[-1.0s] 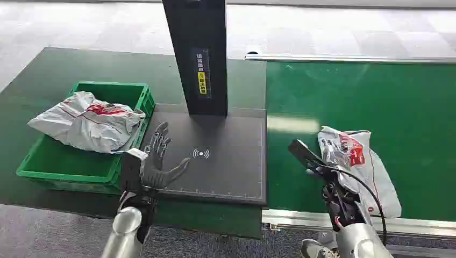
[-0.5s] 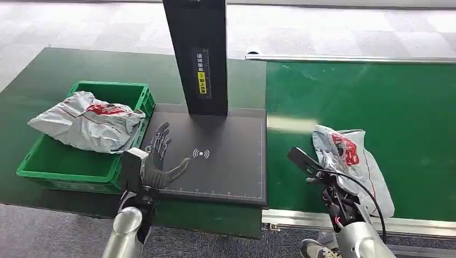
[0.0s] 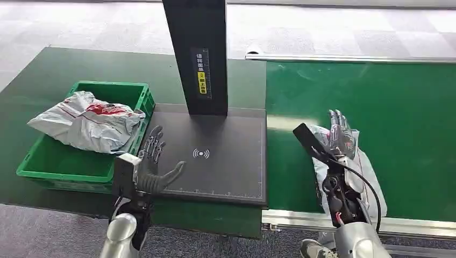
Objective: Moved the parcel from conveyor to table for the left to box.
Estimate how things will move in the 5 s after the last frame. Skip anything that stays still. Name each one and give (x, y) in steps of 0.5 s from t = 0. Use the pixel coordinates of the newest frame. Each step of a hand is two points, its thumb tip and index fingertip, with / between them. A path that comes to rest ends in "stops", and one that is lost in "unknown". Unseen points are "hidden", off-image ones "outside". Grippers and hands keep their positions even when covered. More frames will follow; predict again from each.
white plastic parcel with red print: (347, 172) (339, 171) (332, 171) (325, 170) (318, 170) (313, 168) (314, 156) (327, 114) (271, 122) (215, 145) (197, 155)
left robot hand: (184, 162)/(161, 127) (185, 160)/(161, 125) (187, 161)/(164, 126) (190, 162)/(168, 127) (192, 162)/(171, 128) (192, 163)/(171, 128) (185, 161)/(161, 127) (158, 148)/(122, 120) (142, 134)/(95, 113) (135, 129)/(84, 112) (132, 128)/(81, 112)
right robot hand: (311, 146)/(331, 111) (301, 145)/(320, 109) (296, 155)/(312, 124) (291, 166)/(305, 139) (286, 177)/(297, 155) (292, 170)/(300, 151) (298, 149)/(309, 136) (312, 118)/(331, 105) (252, 128)/(265, 113) (199, 150)/(204, 126) (189, 159)/(193, 119)

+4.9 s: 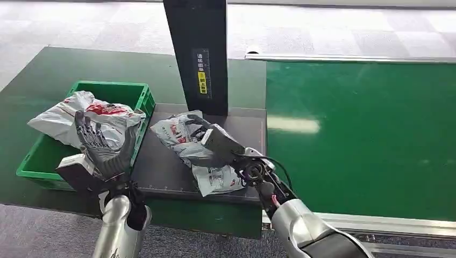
white plastic parcel with red print: (199, 152) (191, 168) (192, 168) (192, 168) (200, 168) (202, 167) (178, 157) (131, 141) (94, 136) (75, 133) (84, 133)
white plastic parcel with red print: hidden hidden hidden hidden hidden hidden (453, 136) (451, 141) (449, 145) (447, 148) (445, 150)
left robot hand: (131, 128)/(79, 112) (135, 130)/(86, 113) (170, 138)/(130, 103) (195, 156)/(184, 127) (210, 162)/(211, 144) (209, 159)/(205, 147) (182, 145)/(166, 138) (137, 125)/(113, 125) (108, 118)/(87, 115) (97, 112)/(76, 99) (110, 107)/(85, 76)
right robot hand: (186, 159)/(188, 117) (200, 159)/(211, 125) (220, 127)/(244, 88) (229, 124)/(258, 80) (232, 129)/(257, 91) (232, 131)/(253, 99) (231, 128)/(251, 97) (227, 129)/(246, 98) (221, 135)/(236, 104) (219, 141)/(231, 109) (220, 145)/(233, 113)

